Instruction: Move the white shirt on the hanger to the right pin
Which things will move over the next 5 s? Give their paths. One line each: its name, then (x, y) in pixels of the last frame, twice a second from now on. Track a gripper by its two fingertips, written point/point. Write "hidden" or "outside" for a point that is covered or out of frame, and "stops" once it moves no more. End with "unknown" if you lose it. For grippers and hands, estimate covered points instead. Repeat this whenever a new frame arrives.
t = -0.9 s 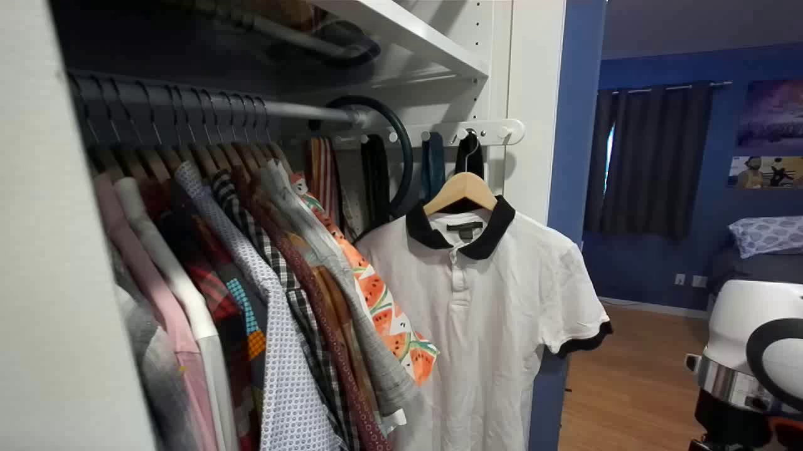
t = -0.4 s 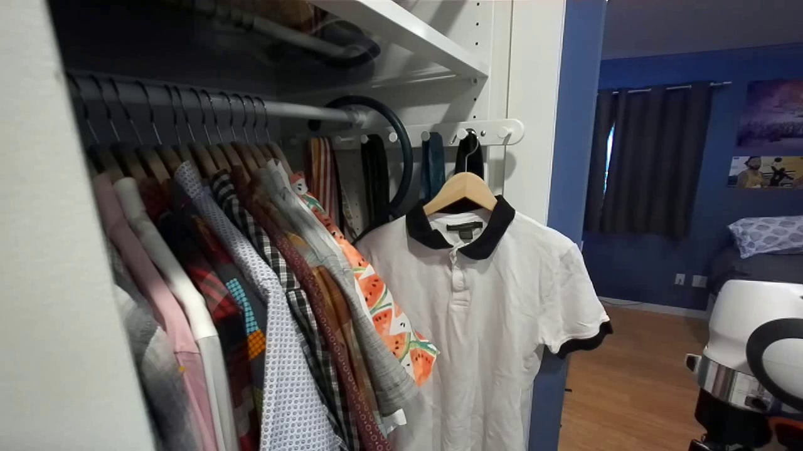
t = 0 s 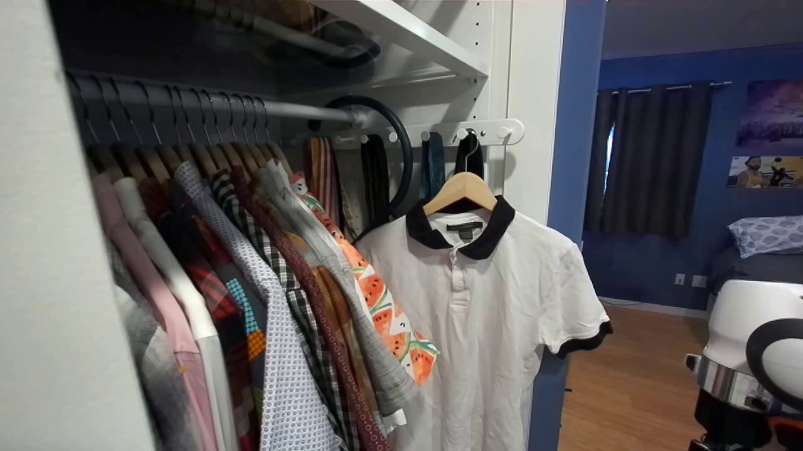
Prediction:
gripper: outside outside outside outside (664, 376)/(653, 408) (640, 320)/(635, 355) (615, 267)/(605, 295) (568, 219)/(554, 244) (532, 204)/(518, 228) (514, 212)/(505, 233) (508, 216)/(506, 224)

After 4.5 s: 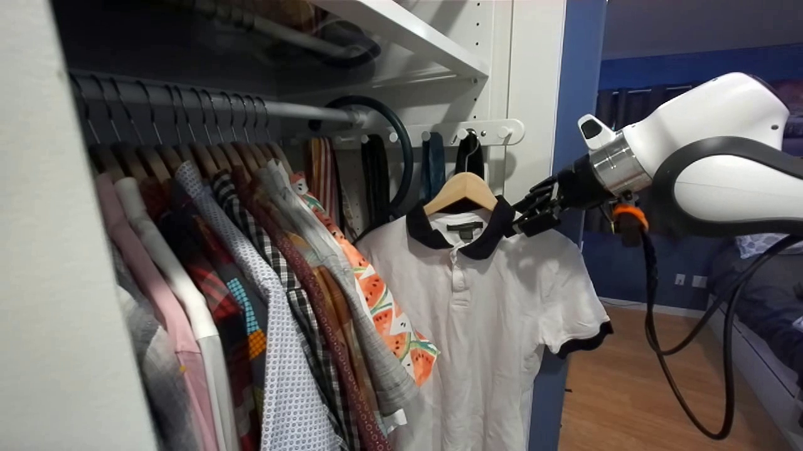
white polo shirt on wooden hanger: (469, 318) (481, 315) (493, 311) (506, 308) (523, 308) (543, 312) (557, 309) (563, 308) (550, 314) (506, 318) (482, 318)
gripper: (513, 213)/(505, 233) (508, 216)/(506, 223) (511, 206)/(509, 211) (519, 195)/(517, 200) (532, 194)/(531, 199) (547, 203)/(547, 208) (564, 194)/(564, 198) (570, 196)/(570, 200) (568, 202)/(568, 206) (603, 176)/(603, 188) (689, 153)/(706, 172)

